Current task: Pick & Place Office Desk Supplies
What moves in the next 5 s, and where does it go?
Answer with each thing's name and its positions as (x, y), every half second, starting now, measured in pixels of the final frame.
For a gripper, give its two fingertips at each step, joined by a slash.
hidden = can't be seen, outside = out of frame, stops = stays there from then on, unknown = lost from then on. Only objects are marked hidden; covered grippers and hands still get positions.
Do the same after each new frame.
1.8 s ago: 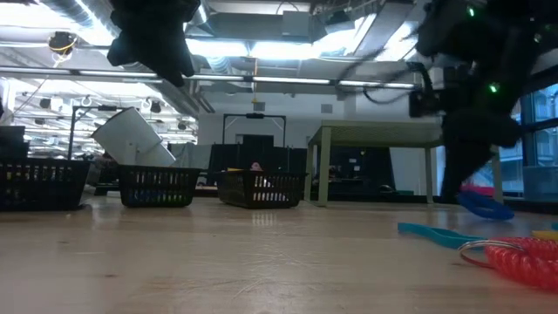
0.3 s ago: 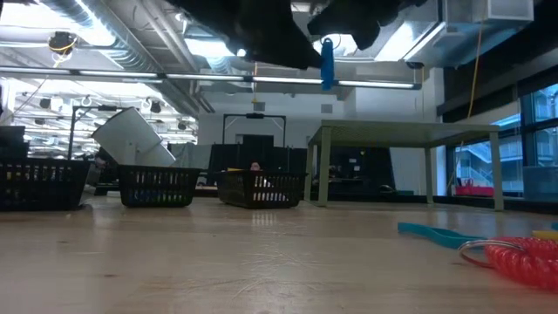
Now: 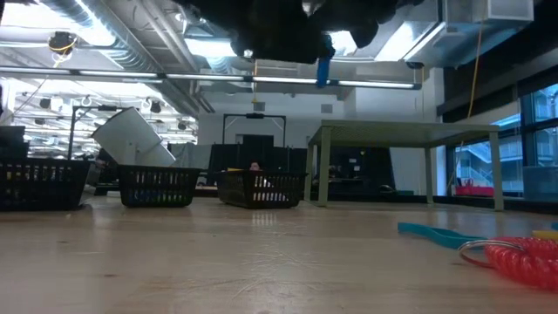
blue wristband: (324, 61) (324, 56) (327, 58) (325, 55) (288, 75) (227, 110) (167, 146) (160, 181) (157, 195) stops
robot's left gripper: (316, 58)/(332, 52) (327, 49)/(339, 41) (332, 47)/(334, 46) (331, 50)/(332, 49) (328, 16)/(330, 15) (282, 66)/(284, 66) (178, 143)/(179, 143) (174, 154)/(178, 155) (172, 155)/(178, 156) stops
robot's right gripper: (305, 23)/(305, 23) (303, 17)/(303, 17) (304, 13)/(304, 16) outside/(332, 6) outside/(364, 17) (390, 49)/(385, 56) (394, 85)/(395, 83) (429, 140)/(429, 136) (533, 208)/(513, 208) outside/(532, 212) outside/(538, 229)

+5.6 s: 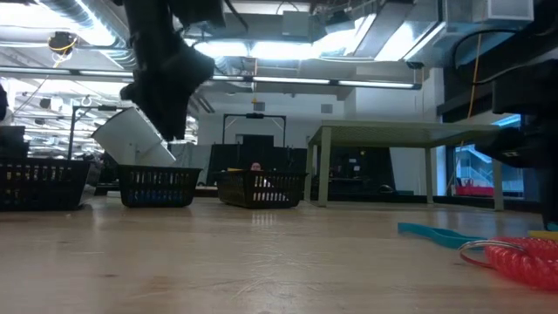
teal rubber band: (555, 228) (518, 199) (350, 64) (308, 19) (316, 11) (315, 15) (312, 20) (303, 30) (257, 72) (139, 139) (71, 135)
robot's left gripper: (172, 143)/(180, 141) (235, 74)/(243, 65) (261, 10)/outside (278, 18)/(285, 6) (308, 30)/(318, 16) (319, 8)/outside (322, 4)/(322, 4) (318, 12)/(318, 12) (310, 27)/(310, 27) (154, 147)/(154, 147) (84, 138)/(84, 139)
robot's right gripper: outside/(556, 237) (479, 182)/(479, 182) (339, 54)/(339, 54) (294, 0)/(294, 0) outside outside outside (349, 8)/(339, 24) (401, 82)/(391, 89) (417, 129)/(408, 134) (423, 147)/(413, 150)

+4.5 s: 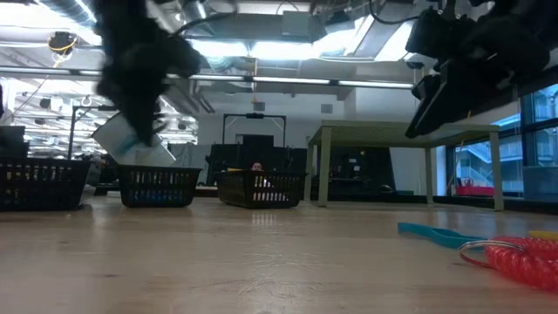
teal rubber band: (139, 139) (71, 135) (42, 180) stops
yellow rubber band: hidden hidden hidden hidden hidden hidden hidden (469, 166) (372, 97) (357, 60) (341, 40)
robot's left gripper: (154, 147)/(154, 147) (84, 138)/(84, 139) (48, 146)/(51, 152) (94, 129)/(100, 133) (164, 115)/(170, 115) (174, 113)/(180, 112) (174, 113)/(180, 112) (205, 98)/(213, 96) (260, 46)/(269, 35) outside outside
robot's right gripper: (417, 129)/(408, 134) (423, 147)/(413, 150) (426, 151)/(416, 154) outside/(548, 182) outside outside outside (467, 145)/(467, 144) (379, 51)/(379, 51) (345, 4)/(345, 4) outside

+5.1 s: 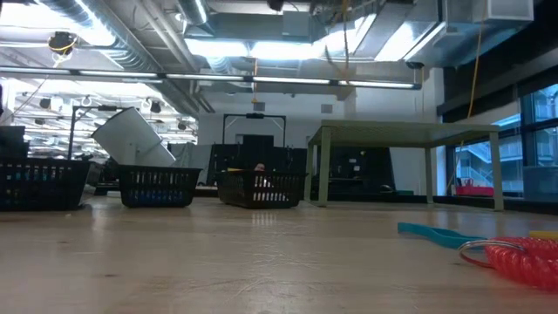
yellow rubber band: (337, 37) (341, 44) (354, 47) (352, 68) (269, 120) (133, 103) (81, 123) (39, 147) (37, 175) stops
robot's left gripper: outside outside outside outside (277, 81)/(277, 81) (165, 52)/(165, 52) (77, 71)/(78, 71) (64, 111)/(66, 111) (80, 117)/(88, 114) (203, 47)/(208, 33) (222, 23)/(226, 8)
robot's right gripper: outside outside outside outside/(372, 8) (440, 4)/(416, 27) (436, 8)/(414, 29) (434, 9)/(413, 30) (434, 10)/(413, 30) (451, 31)/(428, 52) outside/(515, 167) outside/(511, 225)

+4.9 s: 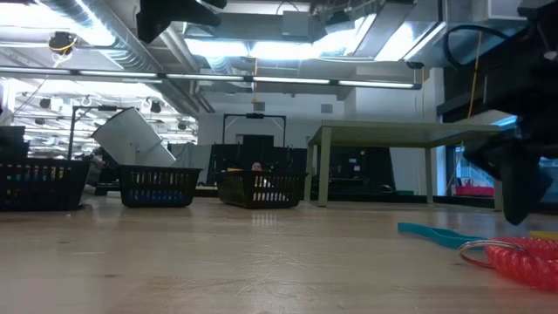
yellow rubber band: (548, 235) (548, 236) (544, 235) (504, 204) (389, 126) (338, 85) (330, 69) (324, 55) (328, 55) (324, 75) (245, 141)
robot's left gripper: (221, 22)/(225, 7) (224, 33)/(229, 20) (227, 55)/(232, 44) (237, 45)/(242, 34) (285, 27)/(290, 6) (318, 8)/outside (334, 2)/outside outside outside (331, 14)/(332, 14) (255, 87)/(255, 87)
robot's right gripper: outside/(514, 219) (540, 242)/(498, 233) (535, 239)/(533, 239) (451, 165)/(450, 165) (375, 59)/(375, 59) outside outside outside outside outside outside

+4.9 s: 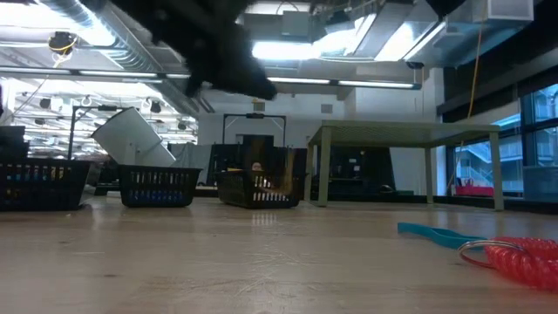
yellow rubber band: (272, 145) (136, 128) (60, 121) (61, 128) (58, 137) (53, 156) (48, 176) stops
robot's left gripper: (278, 95)/(279, 95) (132, 85)/(132, 85) (42, 107)/(42, 107) (60, 105)/(60, 105) (78, 111)/(78, 111) (54, 133)/(59, 134) (74, 135)/(84, 135) (184, 95)/(191, 83) (215, 66)/(222, 51) (217, 66)/(224, 51) (222, 69)/(229, 55)
robot's right gripper: outside outside outside outside outside/(413, 7) outside/(414, 7) (484, 10)/(445, 43) outside outside outside (491, 157)/(488, 157)

